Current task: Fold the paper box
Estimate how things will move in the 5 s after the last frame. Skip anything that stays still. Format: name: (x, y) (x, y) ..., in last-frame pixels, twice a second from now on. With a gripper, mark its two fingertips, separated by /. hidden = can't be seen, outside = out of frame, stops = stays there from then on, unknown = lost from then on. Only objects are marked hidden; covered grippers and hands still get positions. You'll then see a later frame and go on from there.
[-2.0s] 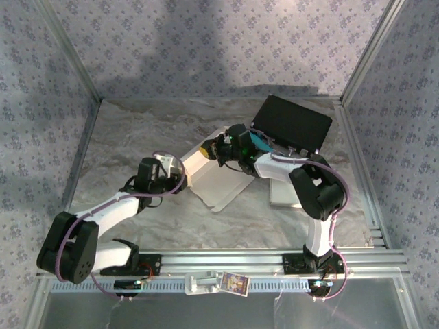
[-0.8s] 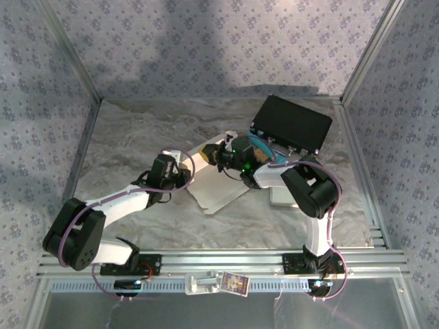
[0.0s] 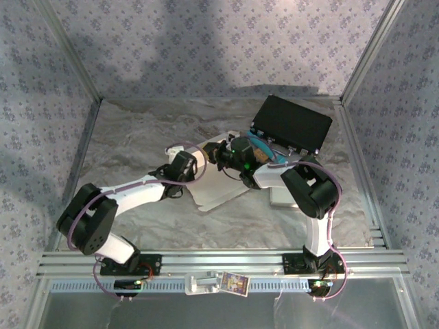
white paper box: (216, 172) (216, 172) (215, 170) (215, 169) (215, 170) (217, 169) (219, 166) (220, 162) (219, 160) (219, 149) (218, 138)
robot's left gripper: (183, 169)/(183, 169) (182, 169)/(182, 169) (177, 166)/(177, 166) (180, 166)/(180, 166) (181, 167)/(181, 167) (182, 166)/(182, 166) (184, 161)/(184, 161) (185, 159)/(185, 159) (185, 159)/(185, 159) (180, 148)/(180, 148) (190, 135)/(190, 135)
robot's right gripper: (201, 149)/(201, 149) (200, 150)/(200, 150) (220, 132)/(226, 145) (229, 116)/(236, 125) (222, 129)/(230, 136) (238, 142)/(245, 147) (242, 156)/(249, 160) (244, 154)/(248, 156) (239, 151)/(244, 153) (261, 118)/(268, 121) (255, 106)/(259, 108)

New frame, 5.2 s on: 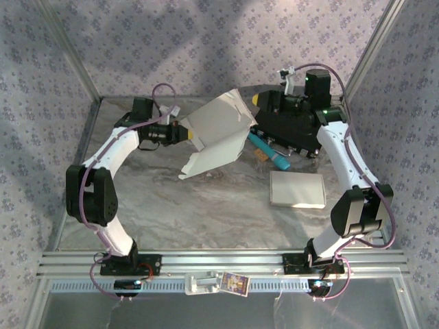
white paper box: (217, 134) (217, 133) (216, 135) (217, 136) (217, 138) (220, 141) (221, 155) (215, 174) stops
robot's left gripper: (191, 137)/(191, 137) (191, 136)/(191, 136) (192, 138)/(192, 138) (193, 138)/(193, 138) (194, 139)/(194, 139) (192, 143)/(192, 143) (192, 158)/(192, 158) (186, 176)/(186, 176) stops
robot's right gripper: (253, 100)/(257, 101) (246, 104)/(250, 104) (241, 109)/(246, 108) (238, 111)/(245, 109) (234, 114)/(242, 111) (236, 117)/(241, 115) (241, 136)/(242, 136) (236, 157)/(236, 157) (233, 161)/(235, 161) (233, 162)/(235, 161) (236, 161)/(237, 161)

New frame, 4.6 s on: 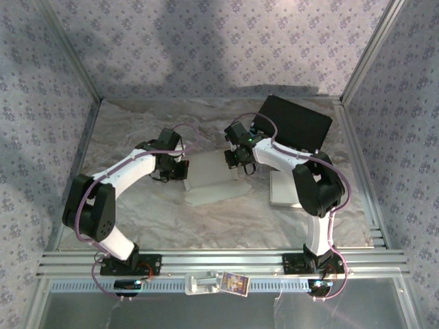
robot's left gripper: (184, 176)/(184, 176) (186, 175)/(186, 175) (187, 175)/(187, 175) (188, 174)/(188, 174) (188, 175)/(188, 175) (188, 173)/(192, 173) (190, 173)/(195, 172) (191, 173)/(192, 173) (188, 176)/(188, 176) stops
robot's right gripper: (233, 162)/(235, 161) (237, 162)/(238, 162) (238, 163)/(242, 163) (240, 164)/(241, 164) (241, 166)/(242, 166) (243, 168)/(244, 168) (243, 169)/(244, 169) (243, 169)/(243, 169) stops

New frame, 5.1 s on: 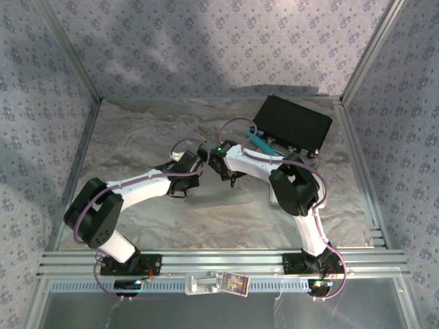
robot's left gripper: (187, 179)/(187, 179) (186, 180)/(187, 179) (185, 180)/(185, 180) (183, 180)/(186, 179) (179, 178)/(189, 176) (178, 184)/(188, 182) (150, 166)/(159, 160) (165, 203)/(171, 198) (177, 191)/(182, 186) (181, 179)/(186, 174) (183, 176)/(188, 171)
robot's right gripper: (241, 171)/(241, 171) (240, 173)/(240, 173) (238, 173)/(238, 173) (237, 173)/(237, 173) (236, 173)/(237, 173) (237, 173)/(238, 173) (241, 176)/(242, 176) (232, 194)/(233, 194) (223, 193)/(232, 201) (208, 164)/(223, 167) (188, 167)/(200, 165)

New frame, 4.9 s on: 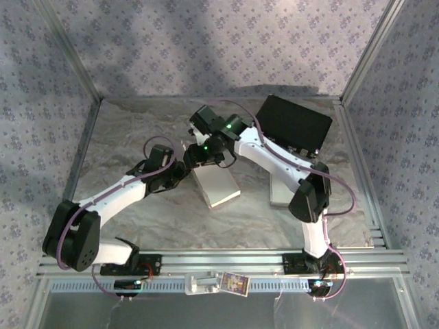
white paper box: (213, 178) (212, 177) (212, 175) (212, 173) (213, 171) (213, 169) (213, 168) (213, 168) (213, 166) (212, 162) (209, 158)
robot's left gripper: (183, 176)/(188, 171) (179, 176)/(186, 170) (159, 175)/(168, 169) (161, 184)/(170, 182) (164, 180)/(174, 179) (173, 165)/(183, 167) (176, 161)/(184, 163) (181, 158)/(182, 159) (183, 157)/(183, 157) (182, 154)/(183, 154) (180, 145)/(180, 145)
robot's right gripper: (189, 166)/(201, 164) (190, 165)/(191, 165) (205, 151)/(206, 152) (213, 144)/(214, 147) (224, 131)/(232, 137) (253, 153)/(263, 150) (241, 151)/(247, 146) (237, 148)/(239, 147) (239, 151)/(241, 150) (237, 146)/(237, 146) (232, 140)/(232, 140)

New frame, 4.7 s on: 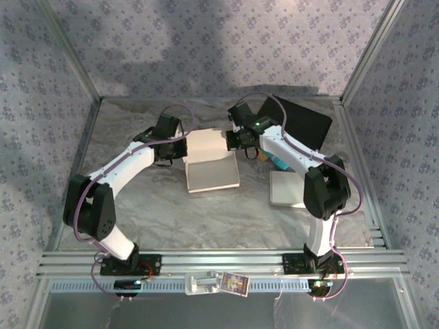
white paper box: (211, 160) (208, 157) (206, 154) (208, 157) (209, 160) (211, 164) (214, 170) (216, 176) stops
robot's left gripper: (181, 151)/(181, 151) (180, 140)/(180, 140) (182, 144)/(182, 144) (185, 152)/(185, 152) (186, 154)/(186, 154) (188, 156)/(188, 156) (190, 158)/(190, 158) (188, 172)/(188, 172) (179, 176)/(186, 174) (169, 136)/(182, 132) (192, 155)/(200, 153)
robot's right gripper: (234, 143)/(234, 143) (229, 137)/(229, 137) (229, 142)/(229, 142) (231, 149)/(231, 149) (229, 151)/(234, 153) (229, 157)/(240, 162) (243, 141)/(252, 151) (230, 164)/(238, 171) (239, 165)/(247, 172) (236, 175)/(244, 183) (235, 179)/(241, 185)

